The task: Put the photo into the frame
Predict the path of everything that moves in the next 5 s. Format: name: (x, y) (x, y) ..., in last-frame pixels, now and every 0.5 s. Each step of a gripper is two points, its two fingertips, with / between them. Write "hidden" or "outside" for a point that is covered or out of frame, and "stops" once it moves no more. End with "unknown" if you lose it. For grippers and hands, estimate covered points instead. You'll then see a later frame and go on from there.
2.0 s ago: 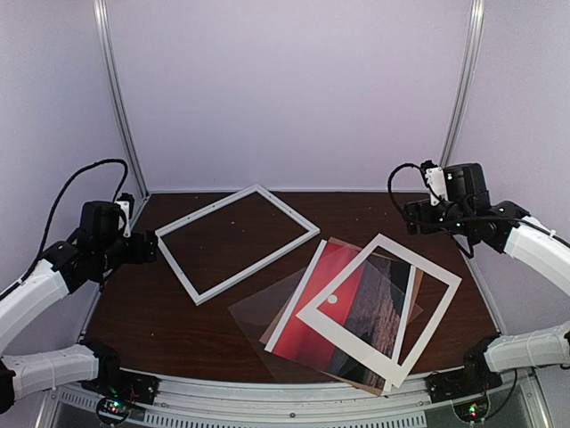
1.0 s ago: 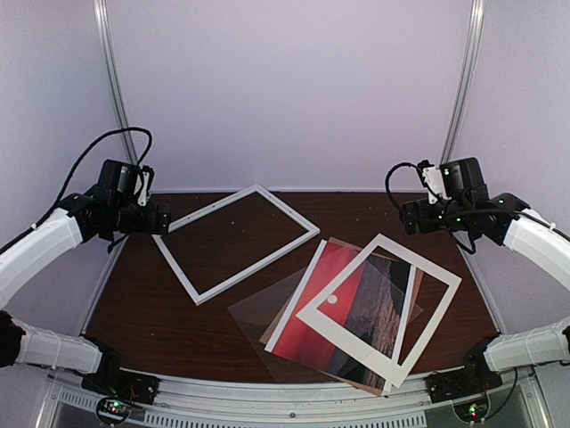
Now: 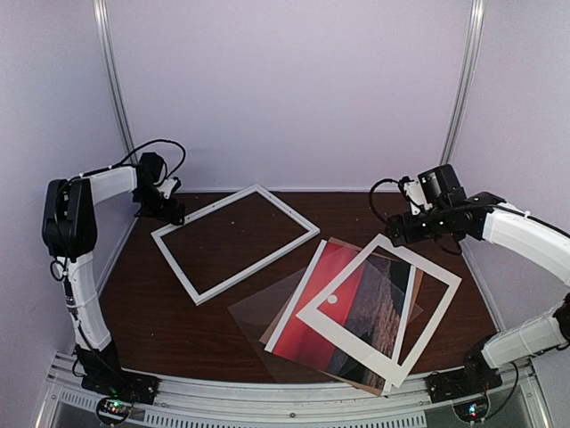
white picture frame: (232, 235) (234, 236) (236, 237) (240, 242) (241, 242) (240, 242) (240, 242) (239, 243) (232, 254) (222, 271) (222, 273)
robot's left gripper: (159, 217)/(184, 224) (169, 217)/(189, 224) (173, 229)/(183, 231) (153, 256)/(161, 259) (148, 247)/(166, 250) (171, 232)/(189, 237) (179, 230)/(195, 236) (186, 231)/(193, 235) (169, 255)/(173, 258) (155, 268)/(161, 272) (153, 273)/(162, 277)
robot's right gripper: (386, 232)/(418, 224) (384, 235)/(415, 228) (384, 244)/(416, 238) (382, 250)/(414, 245) (357, 281)/(387, 271) (336, 311)/(361, 297) (343, 315)/(363, 305) (365, 303)/(384, 295) (345, 305)/(371, 291) (294, 350)/(317, 320) (266, 369)/(286, 336)

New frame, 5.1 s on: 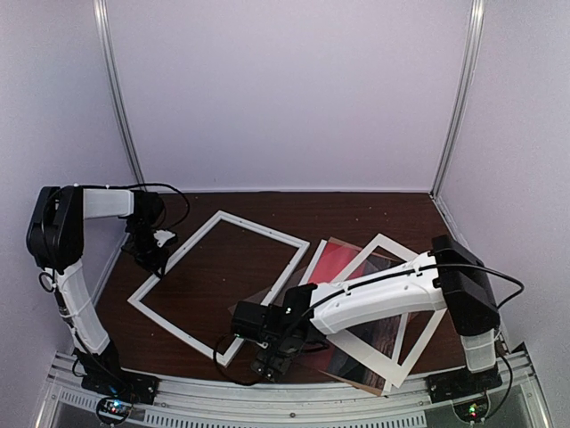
white picture frame: (222, 273) (230, 270) (237, 268) (240, 267) (240, 269) (238, 272) (227, 273) (216, 275) stops
clear plastic sheet: (326, 310) (337, 292) (346, 274) (349, 266) stops
red sunset photo: (349, 308) (359, 294) (369, 279) (374, 271) stops
white mat border: (386, 298) (390, 285) (394, 266) (395, 255) stops
brown backing board: (350, 305) (358, 293) (368, 279) (373, 270) stops
robot's left gripper: (153, 273)/(162, 277) (152, 270)/(166, 276) (155, 271)/(170, 276) (167, 269)/(183, 272) (182, 262)/(193, 263) (181, 271)/(186, 271) (162, 277)/(168, 278) (145, 271)/(165, 274) (209, 231)/(232, 233) (272, 263)/(295, 268) (279, 270)/(303, 273)
robot's right gripper: (267, 369)/(287, 335) (294, 352)/(316, 323) (339, 335)/(362, 310) (349, 321)/(376, 300) (374, 274)/(402, 268) (382, 263)/(405, 265) (381, 265)/(402, 267) (385, 268)/(407, 271) (386, 279)/(406, 283) (386, 282)/(404, 288) (383, 279)/(400, 287)

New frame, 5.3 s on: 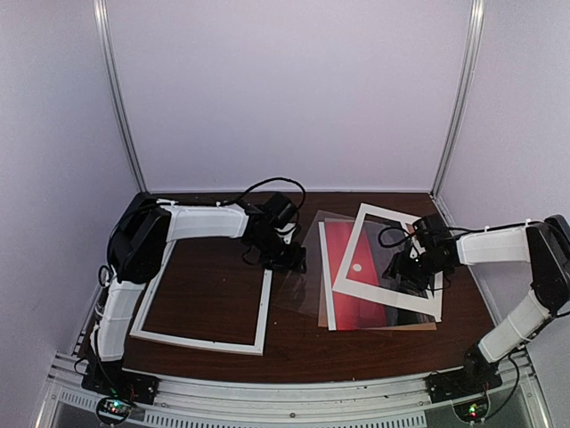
clear plastic sheet: (349, 266) (349, 266) (349, 266) (349, 266) (349, 265) (349, 263) (350, 261) (351, 259) (348, 260) (344, 261) (337, 264)
robot's left gripper: (284, 270)/(306, 272) (290, 272)/(309, 271) (292, 272)/(310, 271) (292, 272)/(310, 271) (292, 273)/(309, 272) (294, 274)/(310, 272) (296, 275)/(313, 274) (299, 278)/(318, 276) (300, 280)/(317, 273) stops

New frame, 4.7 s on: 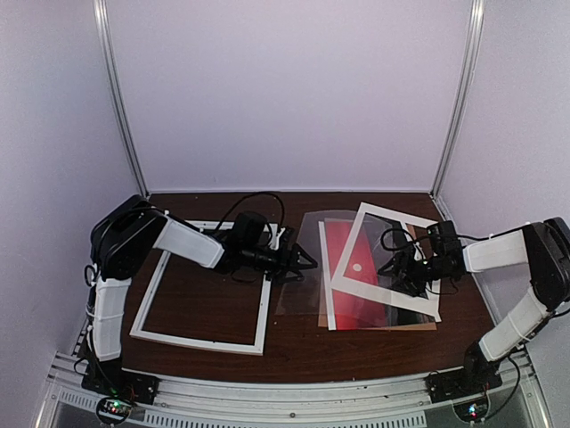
clear plastic sheet: (343, 262) (336, 264) (333, 265) (332, 264) (331, 264) (331, 261) (330, 260) (332, 259) (340, 248) (350, 236) (351, 232)
robot's left gripper: (303, 277)/(317, 266) (293, 277)/(312, 271) (282, 280)/(304, 280) (283, 283)/(305, 284) (281, 283)/(303, 284) (281, 283)/(303, 284) (281, 283)/(304, 283) (282, 283)/(304, 284) (268, 259)/(293, 259) (167, 245)/(194, 240) (142, 266)/(170, 260)
robot's right gripper: (379, 273)/(392, 287) (382, 275)/(398, 288) (379, 274)/(393, 285) (372, 269)/(384, 281) (371, 270)/(381, 282) (369, 265)/(376, 277) (367, 266)/(372, 276) (369, 269)/(370, 270) (374, 250)/(374, 250) (379, 228)/(379, 228) (377, 220)/(377, 220)

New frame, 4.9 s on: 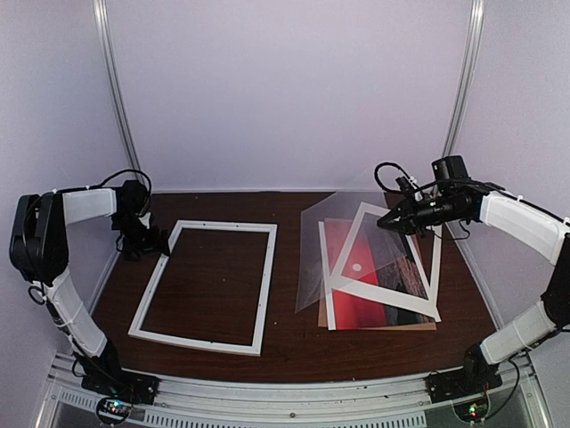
white picture frame: (211, 276) (211, 276) (225, 277) (252, 280) stops
clear plastic sheet: (351, 234) (353, 229) (342, 219) (322, 214) (284, 217) (309, 273) (312, 276) (311, 277) (307, 276) (306, 274) (305, 271)
robot's left gripper: (142, 260)/(170, 254) (151, 274)/(175, 267) (168, 276)/(190, 269) (192, 282)/(216, 275) (181, 259)/(206, 249) (178, 257)/(204, 248) (203, 265)/(228, 259) (234, 285)/(259, 282) (240, 283)/(264, 280) (244, 281)/(268, 280) (245, 281)/(268, 280)
robot's right gripper: (378, 224)/(378, 224) (376, 212)/(376, 212) (362, 195)/(362, 195) (345, 184)/(345, 184) (308, 172)/(308, 172) (346, 261)/(346, 261) (358, 283)/(358, 283) (355, 282)/(358, 283) (349, 280)/(355, 283) (341, 271)/(348, 275) (336, 261)/(343, 265)

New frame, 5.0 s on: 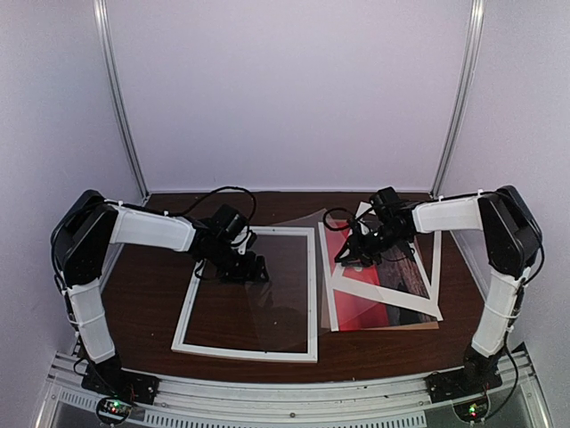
clear plastic sheet: (305, 271) (314, 259) (324, 247) (323, 238) (314, 229) (298, 230) (281, 233) (250, 257) (256, 277) stops
robot's left gripper: (245, 281)/(268, 280) (245, 280)/(270, 280) (210, 253)/(237, 250) (180, 267)/(207, 261) (189, 276)/(213, 269) (200, 284)/(222, 275) (178, 267)/(202, 257) (140, 251)/(166, 237) (143, 254)/(169, 241) (157, 267)/(183, 256) (168, 272)/(193, 263)
robot's right gripper: (336, 260)/(342, 264) (341, 261)/(341, 261) (346, 226)/(346, 226) (342, 215)/(342, 215) (337, 196)/(337, 196) (331, 193)/(331, 193) (301, 194)/(301, 194) (266, 217)/(266, 217) (289, 269)/(289, 269) (297, 274)/(297, 274) (292, 272)/(292, 272)

